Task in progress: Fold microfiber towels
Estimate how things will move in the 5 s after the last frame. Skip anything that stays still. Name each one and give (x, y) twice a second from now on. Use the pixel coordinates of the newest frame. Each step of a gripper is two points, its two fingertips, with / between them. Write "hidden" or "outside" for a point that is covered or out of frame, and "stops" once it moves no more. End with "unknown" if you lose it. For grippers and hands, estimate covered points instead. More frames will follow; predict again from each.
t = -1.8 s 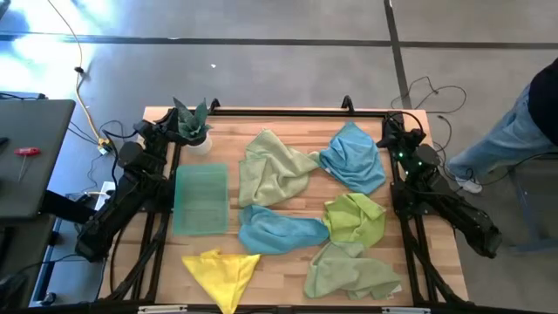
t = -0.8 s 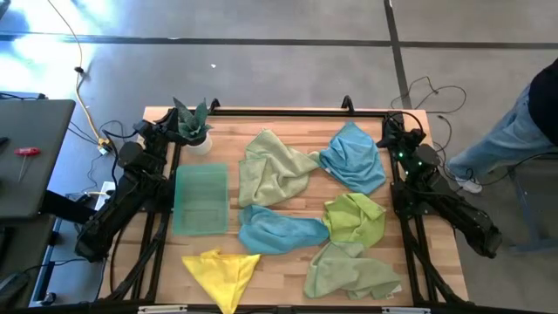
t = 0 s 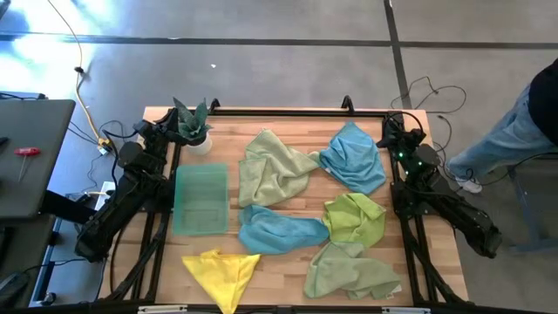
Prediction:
robot's left gripper: (177, 109)/(178, 109) (177, 109)/(178, 109) (177, 109)/(178, 109) (178, 109)/(179, 109) (182, 111)/(182, 111) (176, 110)/(175, 110) (152, 105)/(152, 106) (151, 102)/(151, 103) (189, 95)/(189, 95) (210, 80)/(210, 80) (258, 107)/(258, 107)

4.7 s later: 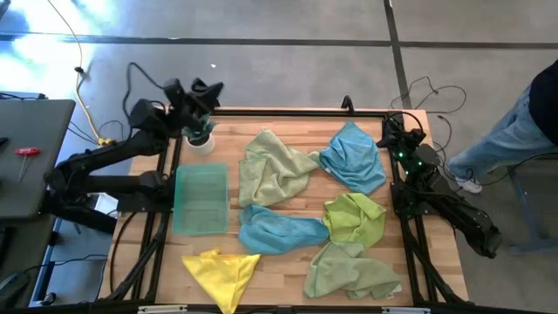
robot's left gripper: (227, 85)/(227, 85) (275, 117)/(275, 117) (311, 152)/(311, 152) (319, 160)/(319, 161) (319, 158)/(319, 159) (319, 160)/(319, 160) (319, 169)/(319, 170) (314, 175)/(316, 182) (302, 199)/(304, 207) (289, 227)/(291, 235) (286, 208)/(287, 217)

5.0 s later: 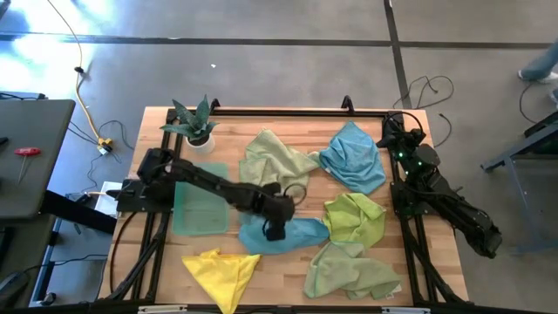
pale green microfiber towel: (273, 170) (272, 161) (271, 153) stops
robot's left gripper: (286, 208)/(287, 217) (288, 186)/(290, 194) (285, 165)/(288, 172) (287, 168)/(290, 173) (276, 186)/(280, 192) (265, 207)/(270, 218) (263, 212)/(266, 223) (263, 221)/(266, 231) (265, 222)/(266, 227) stops

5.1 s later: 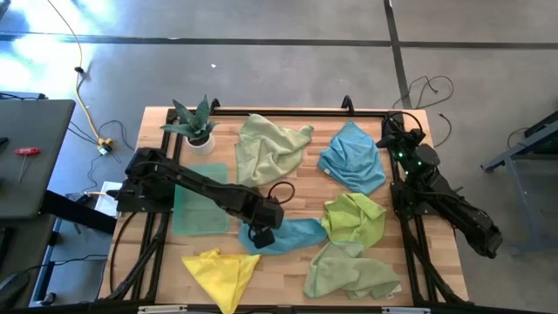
blue microfiber towel: (278, 234) (277, 233) (276, 232) (277, 227) (279, 221) (285, 216) (290, 217) (290, 217) (292, 221) stops
robot's left gripper: (265, 222)/(265, 222) (268, 217)/(268, 217) (280, 214)/(280, 214) (286, 197)/(286, 197) (287, 193)/(287, 193) (296, 196)/(296, 196) (287, 204)/(287, 204) (288, 204)/(288, 204) (295, 206)/(295, 206) stops
robot's right gripper: (382, 121)/(388, 121) (382, 121)/(388, 121) (382, 121)/(388, 121) (382, 121)/(388, 121) (382, 121)/(388, 121) (385, 116)/(385, 118) (371, 142)/(367, 139) (364, 159)/(359, 153) (342, 177)/(340, 170) (335, 199)/(330, 190) (330, 219)/(323, 211)

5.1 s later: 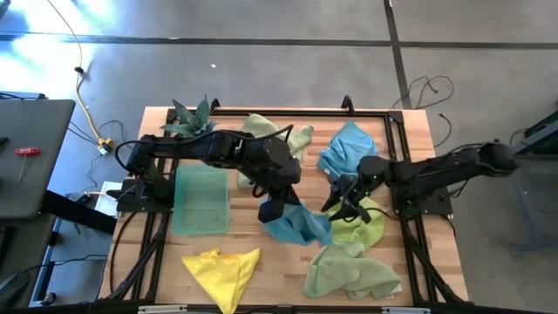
blue microfiber towel: (295, 222) (295, 222) (294, 222) (290, 207) (286, 192) (282, 177) (280, 166) (279, 155) (281, 166) (284, 192) (282, 208)
robot's left gripper: (299, 204)/(299, 204) (299, 205)/(299, 205) (297, 203)/(297, 203) (283, 193)/(283, 193) (275, 168)/(275, 168) (271, 160)/(271, 160) (263, 157)/(263, 157) (258, 121)/(258, 121) (259, 167)/(259, 167) (262, 215)/(262, 215) (253, 245)/(253, 245)
robot's right gripper: (327, 219)/(321, 211) (322, 225)/(316, 217) (322, 227)/(321, 227) (318, 211)/(318, 211) (323, 161)/(323, 161) (316, 157)/(316, 157) (318, 145)/(318, 145) (316, 115)/(316, 115) (318, 159)/(318, 159) (310, 202)/(310, 202) (305, 233)/(305, 233)

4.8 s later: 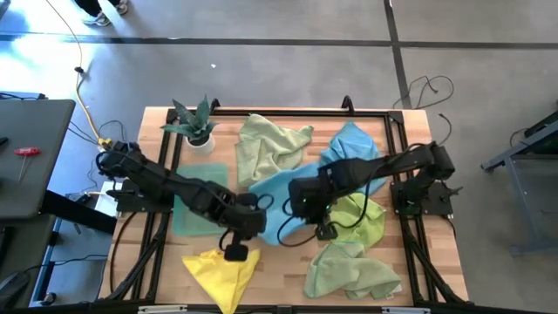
blue microfiber towel: (282, 203) (282, 212) (282, 215) (283, 211) (284, 207) (285, 214) (287, 221) (287, 223) (287, 220) (285, 213) (285, 211)
robot's left gripper: (256, 238)/(256, 238) (250, 251)/(250, 251) (251, 255)/(251, 255) (261, 239)/(261, 239) (275, 212)/(275, 212) (269, 235)/(269, 235) (264, 265)/(264, 265) (268, 272)/(268, 272) (268, 239)/(268, 239) (263, 209)/(263, 209) (262, 201)/(262, 201)
robot's right gripper: (307, 225)/(307, 225) (305, 246)/(305, 246) (305, 257)/(305, 257) (315, 244)/(315, 244) (322, 214)/(322, 214) (316, 234)/(316, 234) (324, 262)/(324, 262) (323, 259)/(323, 259) (321, 228)/(321, 228) (314, 199)/(314, 199) (311, 193)/(311, 193)

